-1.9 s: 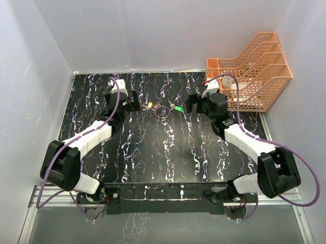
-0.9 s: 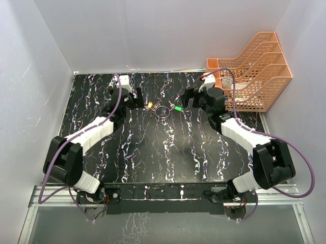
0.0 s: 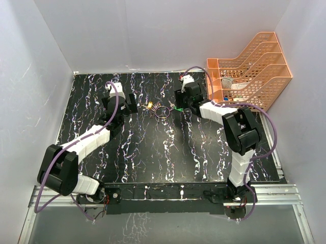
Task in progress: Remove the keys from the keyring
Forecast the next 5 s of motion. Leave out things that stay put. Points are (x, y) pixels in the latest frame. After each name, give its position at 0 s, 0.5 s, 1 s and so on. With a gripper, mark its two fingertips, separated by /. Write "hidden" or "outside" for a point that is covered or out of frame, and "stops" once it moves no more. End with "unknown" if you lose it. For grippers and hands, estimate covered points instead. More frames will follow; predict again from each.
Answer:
robot's right gripper: (176, 102)/(185, 100) (173, 105)/(185, 102) (173, 107)/(185, 104) (172, 108)/(180, 105) (172, 108)/(173, 108) (170, 109)/(176, 106) (171, 99)/(179, 96) (166, 101)/(173, 99) (167, 108)/(173, 106) (167, 107)/(171, 106) (166, 106)/(170, 105)

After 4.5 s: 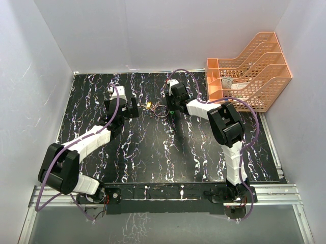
large metal keyring with clips: (160, 111) (159, 111) (158, 111) (158, 111) (157, 110) hidden (163, 89) (158, 90) (158, 92) (157, 97) (151, 101)
key with green tag: (172, 110) (170, 110) (170, 109) (170, 109) (169, 110) hidden hidden (160, 90) hidden (158, 95) (160, 108)
key with yellow tag: (147, 105) (146, 105) (146, 105) (146, 105) (146, 105) (164, 104) (161, 100) (158, 103) (160, 102) (159, 110) (153, 116)
robot's left gripper: (117, 109)/(135, 108) (117, 110)/(135, 108) (117, 110)/(135, 108) (117, 110)/(135, 108) (117, 110)/(134, 108) (119, 107)/(137, 105) (127, 91)/(145, 92) (138, 89)/(150, 93) (146, 92)/(154, 97) (154, 94)/(155, 95) (150, 97)/(151, 98)
robot's right gripper: (167, 107)/(170, 106) (165, 106)/(169, 104) (164, 103)/(168, 102) (165, 106)/(169, 104) (164, 107)/(166, 106) (163, 98)/(165, 97) (165, 75)/(167, 74) (161, 82)/(162, 82) (158, 83)/(159, 82) (157, 87)/(158, 86) (160, 89)/(166, 86)

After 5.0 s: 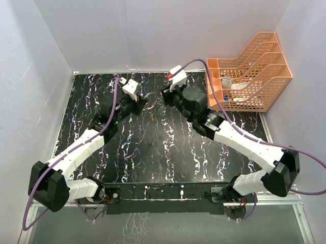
large metal keyring with clips: (151, 101) (142, 95) (144, 90) (145, 94) (145, 95) (145, 95) (143, 94) (166, 96) hidden (159, 103) (170, 108)
key with green tag: (160, 109) (150, 101) (156, 100) (155, 103) (156, 103) (157, 101) (157, 99) hidden hidden hidden hidden
key with yellow tag: (152, 116) (143, 111) (147, 107) (148, 111) (148, 111) (148, 111) (144, 110) hidden (183, 117) (151, 114) (165, 119)
robot's left gripper: (147, 99)/(148, 99) (138, 92)/(139, 92) (140, 87)/(141, 87) (141, 91)/(142, 92) (140, 90)/(141, 91) (140, 90)/(141, 91) (138, 91)/(139, 91) (134, 91)/(141, 96) (137, 87)/(146, 93) (149, 88)/(157, 96) (154, 90)/(162, 98)
robot's right gripper: (161, 88)/(169, 84) (160, 105)/(172, 98) (157, 111)/(168, 104) (155, 107)/(167, 99) (151, 105)/(165, 96) (155, 101)/(160, 98) (157, 101)/(158, 100) (166, 86)/(167, 84) (169, 90)/(170, 89) stops

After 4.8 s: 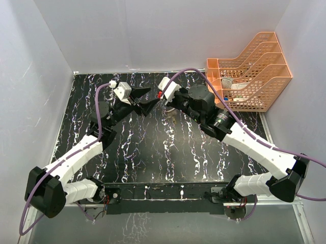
large metal keyring with clips: (170, 108) hidden hidden (168, 109) (167, 108) (165, 107) (166, 108) (165, 108) (164, 106) stops
key with yellow tag: (174, 119) (148, 118) hidden (176, 119) (171, 118) (165, 115) (172, 121) (169, 122) hidden hidden hidden
robot's left gripper: (151, 89)/(159, 97) (164, 93)/(173, 103) (165, 92)/(176, 102) (160, 92)/(170, 99) (160, 92)/(169, 98) (160, 92)/(168, 97) (161, 92)/(168, 97) (161, 92)/(167, 96) (164, 94)/(166, 95) (163, 95)/(165, 96) (162, 94)/(163, 95)

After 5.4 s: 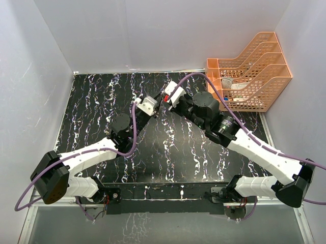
large metal keyring with clips: (161, 103) (162, 105) (161, 105) (160, 103) (160, 103) (158, 104) (155, 103) (154, 102) (154, 101) (147, 92) (137, 87)
key with yellow tag: (157, 115) (163, 120) (162, 119) (158, 115) (160, 117) (159, 118) (154, 116) (154, 116) (155, 117) hidden (137, 99)
robot's left gripper: (161, 91)/(163, 92) (161, 91)/(163, 92) (160, 90)/(162, 92) (159, 90)/(161, 91) (158, 89)/(160, 90) (157, 88)/(159, 90) (154, 89)/(155, 90) (152, 86)/(154, 87) (151, 86)/(153, 87) (149, 84)/(151, 85) (126, 71)/(129, 71)
robot's right gripper: (169, 96)/(170, 95) (167, 99)/(168, 98) (165, 100)/(166, 99) (167, 98)/(168, 96) (167, 97)/(168, 96) (163, 97)/(164, 96) (161, 97)/(162, 95) (157, 97)/(158, 95) (157, 99)/(158, 97) (154, 100)/(155, 99) (171, 111)/(172, 110)

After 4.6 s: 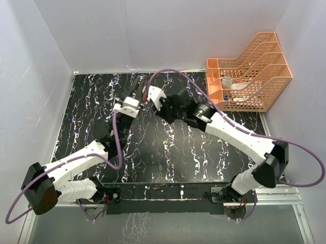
large metal keyring with clips: (143, 88) (135, 87) (137, 97) (141, 104) (144, 107) (144, 107) (148, 105) (149, 103) (152, 102) (156, 101) (157, 102)
key with yellow tag: hidden (137, 99) (135, 112) (139, 119) (144, 121) (140, 127) (144, 123) (143, 119) (145, 119) (154, 120) (162, 119)
robot's left gripper: (141, 76)/(144, 77) (127, 72)/(130, 73) (131, 82)/(133, 83) (143, 94)/(145, 95) (145, 95)/(146, 97) (147, 93)/(149, 94) (149, 90)/(151, 92) (151, 90)/(153, 91) (154, 89)/(156, 91) (157, 88)/(158, 90) (158, 88)/(159, 89)
robot's right gripper: (159, 114)/(159, 113) (175, 103)/(176, 102) (188, 106)/(190, 105) (181, 114)/(183, 113) (175, 119)/(187, 113) (180, 94)/(182, 93) (169, 109)/(179, 98) (169, 120)/(178, 104) (159, 123)/(168, 107) (153, 122)/(162, 106) (152, 116)/(154, 111)

